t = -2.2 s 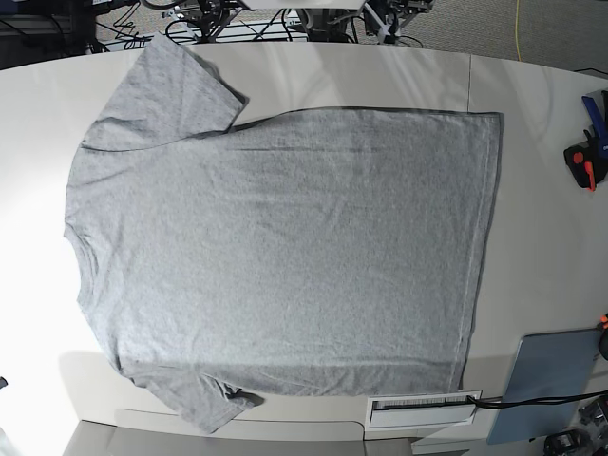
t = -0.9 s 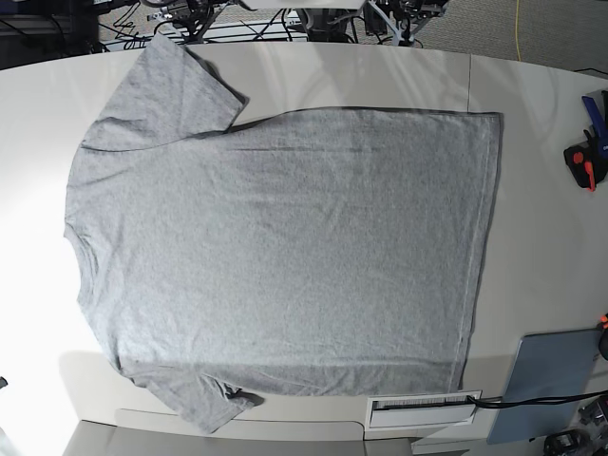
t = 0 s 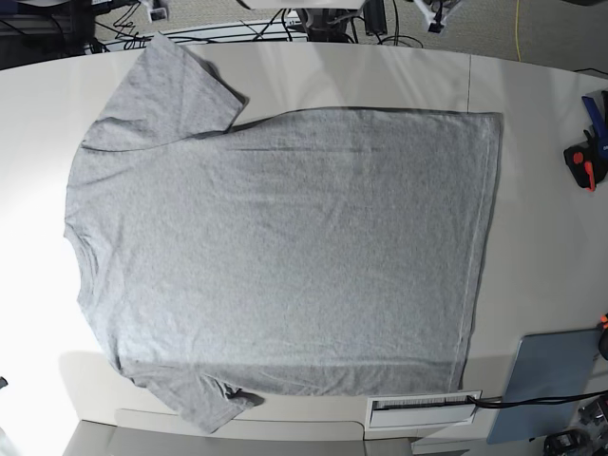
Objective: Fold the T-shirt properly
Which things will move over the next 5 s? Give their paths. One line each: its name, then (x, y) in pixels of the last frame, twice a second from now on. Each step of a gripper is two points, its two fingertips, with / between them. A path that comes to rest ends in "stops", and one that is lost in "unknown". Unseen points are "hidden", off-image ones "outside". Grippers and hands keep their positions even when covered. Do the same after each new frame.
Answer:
robot's left gripper: (423, 3)/outside (451, 7)/outside (466, 98)/(450, 82) (473, 138)/(463, 120) (479, 143)/(470, 121) (483, 159)/(474, 137) (476, 139)/(475, 137) (476, 139)/(475, 138) (471, 145)/(471, 144) stops
robot's right gripper: outside outside (94, 60)/(84, 64) (93, 91)/(84, 96) (92, 95)/(83, 100) (92, 95)/(83, 100) (81, 97)/(72, 105) (92, 93)/(83, 111) (96, 83)/(89, 101) (108, 94)/(100, 111) (128, 84)/(122, 102)

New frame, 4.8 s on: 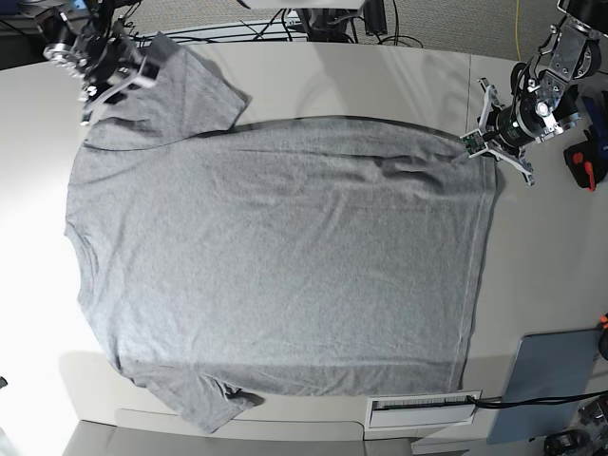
grey T-shirt: (269, 247) (269, 249) (269, 249) (279, 215) (283, 209) (282, 229) (281, 238) (281, 240) (281, 242) stops
robot's left gripper: (470, 148)/(469, 147) (469, 148)/(469, 147) (469, 148)/(469, 147) (490, 114)/(489, 113) (498, 100)/(497, 98) (503, 139)/(502, 137) (484, 170)/(483, 169) (492, 187)/(491, 186) (484, 190)/(483, 189) (486, 207)/(485, 206) (493, 214)/(474, 197)
robot's right gripper: (123, 74)/(117, 92) (141, 99)/(135, 116) (141, 102)/(141, 103) (127, 55)/(126, 56) (119, 51)/(118, 53) (98, 133)/(97, 134) (100, 162)/(99, 163) (122, 184)/(121, 185) (122, 186)/(121, 187) (117, 202)/(116, 203) (116, 196)/(107, 207)

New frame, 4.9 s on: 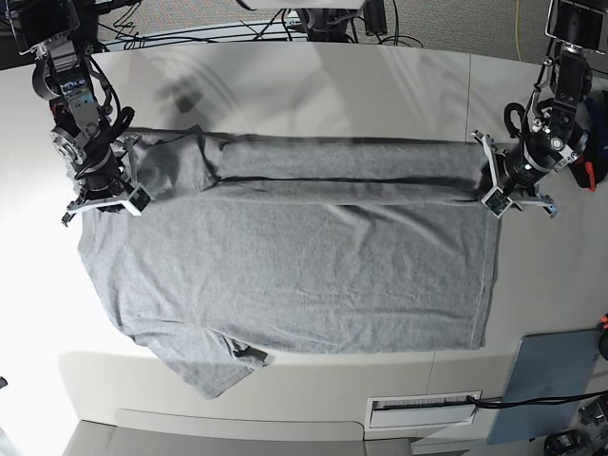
grey T-shirt: (281, 246) (281, 246) (281, 246) (281, 246) (279, 238) (279, 211) (279, 187) (279, 174) (281, 169) stops
robot's left gripper: (486, 210)/(479, 203) (507, 218)/(486, 205) (472, 212)/(471, 212) (458, 198)/(457, 197) (455, 173)/(454, 172) (464, 137)/(463, 137) (464, 113)/(463, 112) (464, 106)/(463, 106) (470, 95)/(469, 95) (488, 148)/(476, 140) (516, 227)/(501, 221)
robot's right gripper: (114, 201)/(112, 203) (119, 211)/(103, 224) (112, 186)/(111, 186) (112, 155)/(112, 156) (109, 136)/(108, 136) (102, 99)/(101, 100) (96, 74)/(95, 74) (94, 60)/(94, 60) (98, 68)/(97, 68) (67, 121)/(59, 124) (72, 189)/(48, 192)

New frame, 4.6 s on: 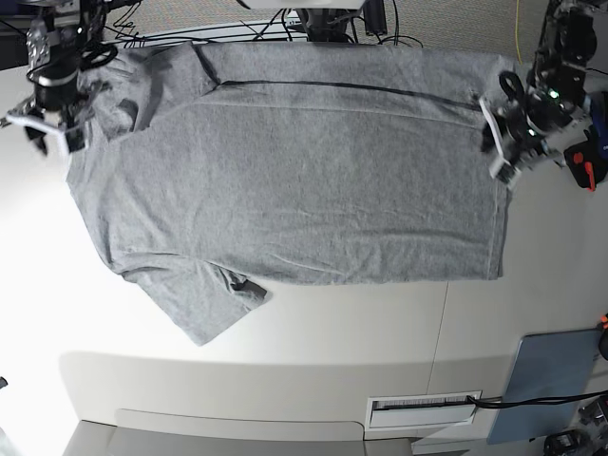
robot's left gripper: (495, 162)/(481, 153) (524, 240)/(508, 234) (508, 282)/(490, 282) (515, 274)/(498, 277) (498, 276)/(480, 279) (482, 269)/(481, 269) stops
robot's right gripper: (65, 135)/(47, 142) (70, 198)/(47, 200) (113, 228)/(92, 231) (122, 231)/(100, 235) (122, 228)/(100, 232) (121, 255)/(99, 259) (119, 275)/(91, 280) (143, 278)/(117, 291) (152, 270)/(128, 281) (143, 275)/(143, 275) (150, 287)/(127, 290)

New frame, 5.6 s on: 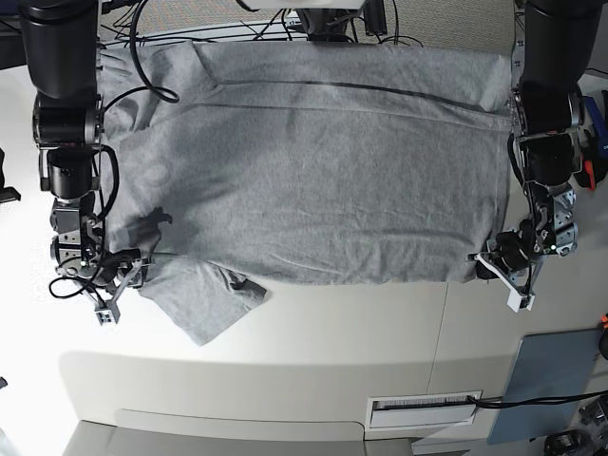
grey T-shirt: (283, 168) (283, 168) (282, 170) (280, 172) (280, 156) (279, 140) (279, 133) (279, 129) stops
robot's left gripper: (483, 273)/(481, 273) (483, 273)/(481, 273) (482, 275)/(480, 275) (489, 287)/(487, 287) (486, 250)/(484, 249) (510, 217)/(508, 217) (504, 194)/(503, 194) (503, 184)/(501, 184) (503, 184)/(501, 184) (511, 181)/(494, 176) (508, 205)/(487, 197)
robot's right gripper: (140, 274)/(116, 278) (140, 266)/(129, 267) (122, 273)/(121, 273) (112, 281)/(111, 281) (95, 255)/(94, 255) (92, 215)/(91, 215) (91, 177)/(90, 177) (88, 155)/(86, 155) (84, 148)/(83, 148) (92, 145)/(77, 150) (112, 205)/(97, 207)

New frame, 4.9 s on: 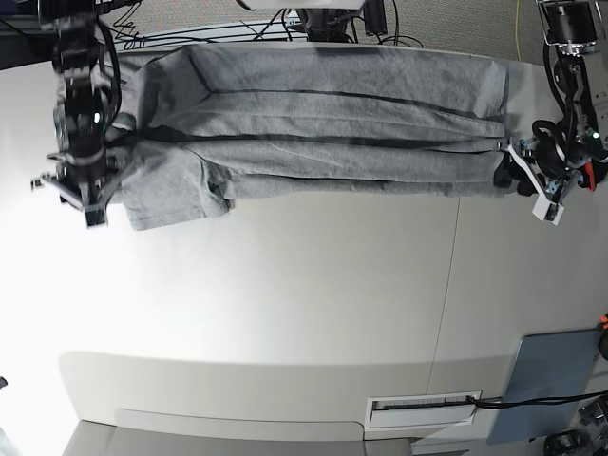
robot's left gripper: (516, 196)/(495, 189) (464, 202)/(444, 191) (454, 188)/(434, 178) (454, 187)/(434, 178) (454, 188)/(434, 178) (452, 188)/(432, 178) (439, 184)/(419, 175) stops
robot's right gripper: (104, 197)/(89, 200) (129, 218)/(115, 218) (146, 222)/(132, 222) (137, 229)/(136, 229) (141, 210)/(137, 211) (145, 220)/(122, 225) (158, 216)/(137, 217) (151, 216)/(149, 217) (155, 196)/(153, 196) (172, 132)/(170, 133) (186, 106)/(184, 107)

